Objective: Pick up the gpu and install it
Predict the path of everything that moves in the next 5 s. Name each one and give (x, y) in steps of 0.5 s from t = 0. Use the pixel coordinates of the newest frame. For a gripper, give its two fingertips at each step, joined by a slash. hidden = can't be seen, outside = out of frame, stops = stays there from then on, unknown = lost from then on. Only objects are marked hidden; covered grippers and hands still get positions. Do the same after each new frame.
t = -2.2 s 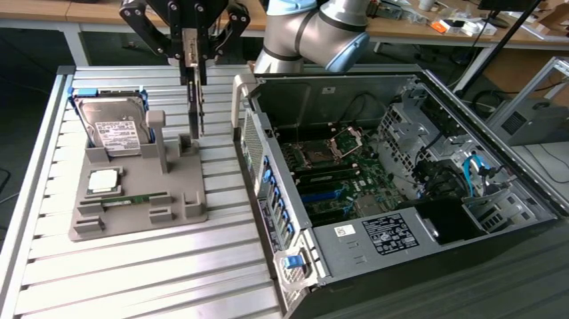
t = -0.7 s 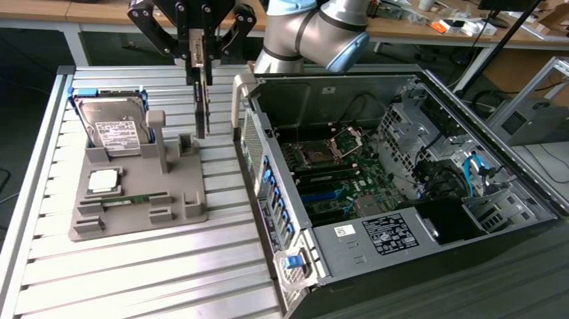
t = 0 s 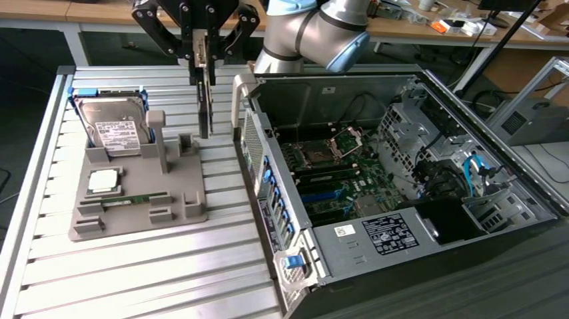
graphics card: (204, 89) (206, 89) (208, 90) (210, 90) (211, 90) (213, 90) (215, 90) (217, 90) (219, 90) stops
gripper: (210, 80)/(196, 80) (211, 80)/(198, 80) (213, 80)/(199, 80) (214, 80)/(201, 80) (216, 80)/(203, 80) (218, 80)/(205, 80) (220, 80)/(207, 80) (221, 80)/(208, 80) (223, 80)/(210, 80) stops

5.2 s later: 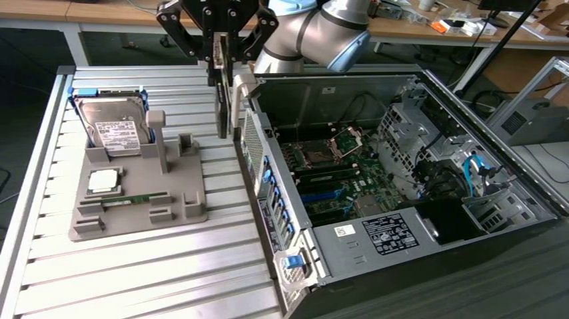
graphics card: (223, 90) (225, 90) (226, 91) (227, 91) (228, 92) (229, 92) (230, 92) (230, 92) (232, 94) stops
gripper: (227, 81)/(214, 81) (228, 81)/(215, 81) (230, 81)/(217, 81) (231, 82)/(218, 81) (232, 82)/(219, 82) (232, 83)/(219, 82) (233, 83)/(220, 83) (233, 83)/(221, 83) (234, 84)/(222, 84) stops

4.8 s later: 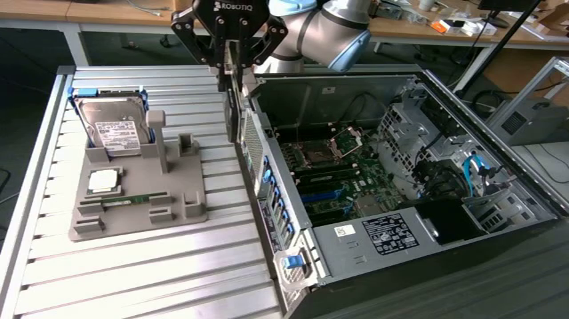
graphics card: (233, 95) (238, 95) (244, 96) (248, 97) (253, 97) (256, 98) (258, 98) (260, 98) (263, 98) (265, 99) (268, 99)
gripper: (236, 86)/(224, 86) (242, 86)/(229, 86) (247, 86)/(235, 86) (252, 87)/(240, 87) (257, 87)/(244, 87) (258, 87)/(246, 87) (259, 87)/(247, 87) (262, 88)/(250, 88) (264, 88)/(252, 88) stops

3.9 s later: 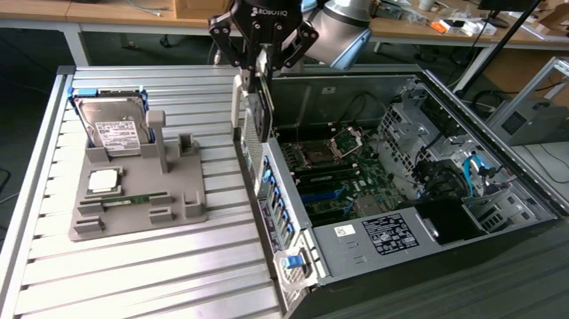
graphics card: (262, 98) (265, 99) (268, 99) (270, 100) (273, 100) (275, 100) (278, 101) (280, 101) (283, 101) (285, 101) (288, 101)
gripper: (264, 88)/(252, 88) (266, 88)/(254, 88) (268, 89)/(256, 89) (270, 89)/(258, 89) (273, 90)/(261, 90) (276, 90)/(264, 90) (278, 91)/(267, 91) (281, 91)/(270, 91) (283, 91)/(272, 91) (286, 91)/(274, 91) (289, 92)/(277, 92)

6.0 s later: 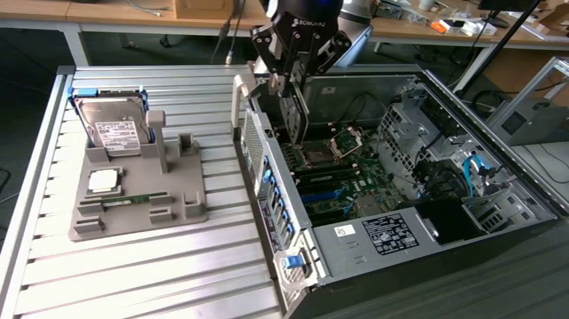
graphics card: (294, 102) (299, 103) (302, 103) (306, 103) (309, 104) (312, 104) (316, 105) (318, 105) (320, 106) stops
gripper: (295, 93)/(284, 93) (299, 93)/(289, 93) (304, 93)/(293, 93) (308, 94)/(297, 94) (310, 94)/(300, 94) (313, 95)/(302, 95) (316, 95)/(306, 95) (319, 96)/(308, 96) (321, 96)/(311, 96) stops

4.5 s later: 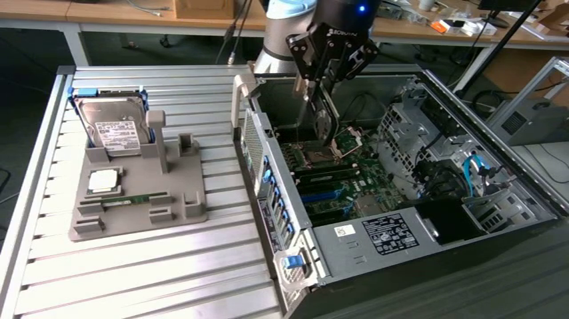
graphics card: (322, 106) (323, 107) (324, 108) (326, 108) (327, 109) (328, 109) (329, 110) stops
gripper: (323, 97)/(312, 97) (324, 98)/(314, 98) (326, 99)/(316, 99) (327, 99)/(317, 99) (328, 100)/(318, 100) (329, 100)/(320, 100) (331, 101)/(321, 101) stops

